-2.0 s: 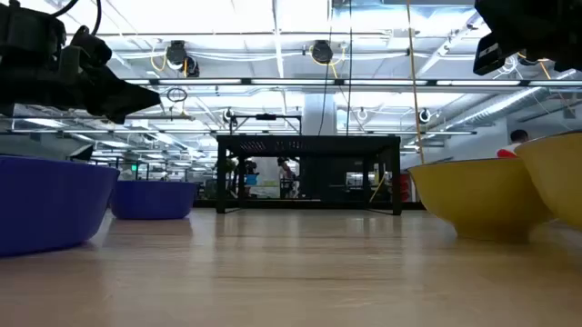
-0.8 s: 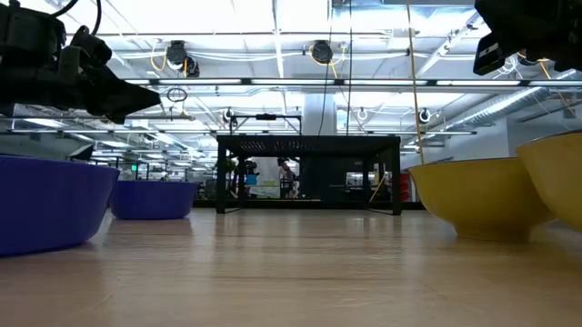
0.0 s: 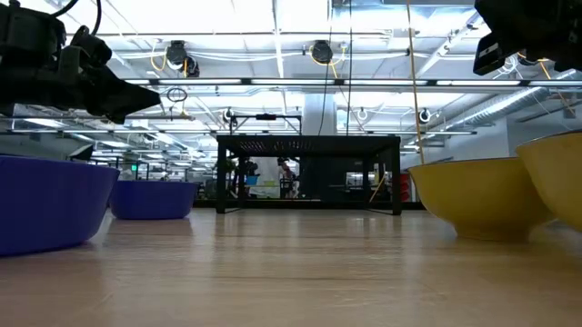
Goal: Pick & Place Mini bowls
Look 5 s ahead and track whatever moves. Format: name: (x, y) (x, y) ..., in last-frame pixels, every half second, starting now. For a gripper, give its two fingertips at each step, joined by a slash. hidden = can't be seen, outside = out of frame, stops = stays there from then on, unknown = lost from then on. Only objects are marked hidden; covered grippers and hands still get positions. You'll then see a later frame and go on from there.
robot's right gripper: (475, 17)/(475, 17) (475, 17)/(475, 17) (450, 44)/(450, 44) (446, 50)/(446, 50) stops

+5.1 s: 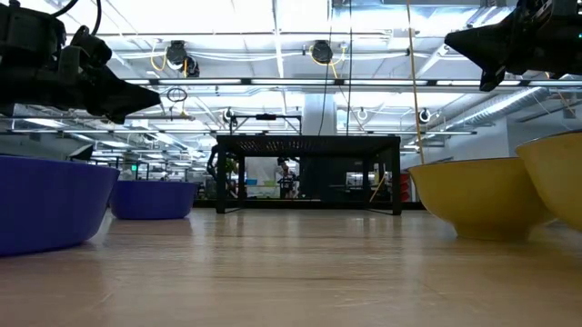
robot's right gripper: (446, 50)/(446, 50) (446, 50)/(446, 50) (446, 50)/(446, 50) (446, 50)/(446, 50) (446, 50)/(446, 50) (446, 50)/(446, 50) (446, 50)/(446, 50) (449, 33)/(449, 33) (445, 59)/(445, 59) (441, 32)/(440, 34) (395, 42)/(403, 53)

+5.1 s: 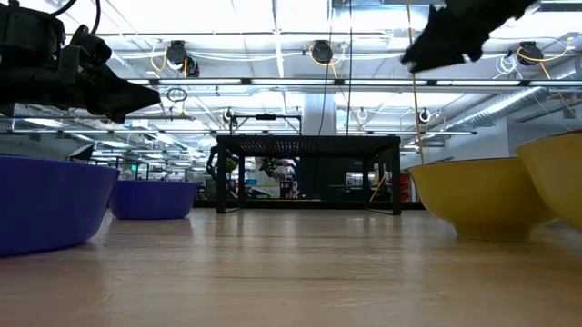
robot's right gripper: (405, 59)/(415, 67) (499, 126)/(516, 128) (529, 155)/(547, 153) (501, 162)/(516, 162) (456, 140)/(463, 147) (467, 147)/(466, 148) (482, 178)/(477, 177) (486, 182)/(482, 182) (485, 181)/(484, 181) (475, 165)/(475, 165) (446, 134)/(446, 134)

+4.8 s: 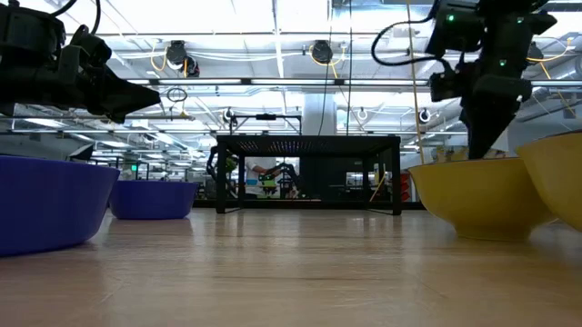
yellow bowl: (469, 173) (410, 126) (350, 24) (350, 55) (349, 86) (350, 109) (353, 121) (353, 127) stops
robot's right gripper: (467, 147)/(466, 147) (407, 109)/(407, 110) (354, 35)/(354, 36) (326, 63)/(326, 63) (355, 100)/(355, 100) (366, 106)/(366, 106) (369, 121)/(369, 121) (369, 127)/(369, 128) (363, 124)/(367, 127) (361, 86)/(367, 91) (355, 11)/(356, 21)

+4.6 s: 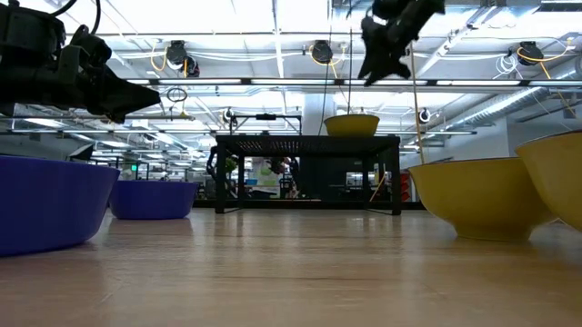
yellow bowl: (489, 197) (489, 197) (489, 197) (489, 197) (489, 197) (489, 197) (484, 197) (478, 197) (475, 197) (478, 197) (483, 199)
robot's right gripper: (361, 74)/(366, 79) (355, 1)/(355, 12) (395, 11)/(388, 26) (470, 114)/(457, 123) (451, 137)/(438, 146) (463, 156)/(447, 164) (461, 173)/(448, 173) (476, 173)/(461, 176) (462, 175)/(454, 177) stops

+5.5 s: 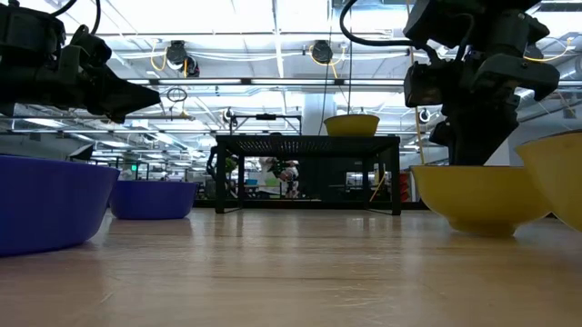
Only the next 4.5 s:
yellow bowl: (484, 199) (484, 199) (491, 197) (456, 167) (403, 123) (346, 77) (316, 41) (301, 11) (308, 28) (331, 70)
robot's right gripper: (459, 176)/(458, 177) (459, 177)/(459, 177) (458, 168)/(458, 169) (431, 140)/(431, 140) (391, 122)/(391, 122) (348, 84)/(348, 84) (331, 46)/(331, 46) (318, 7)/(318, 7) (308, 28)/(308, 28) (345, 74)/(345, 74)

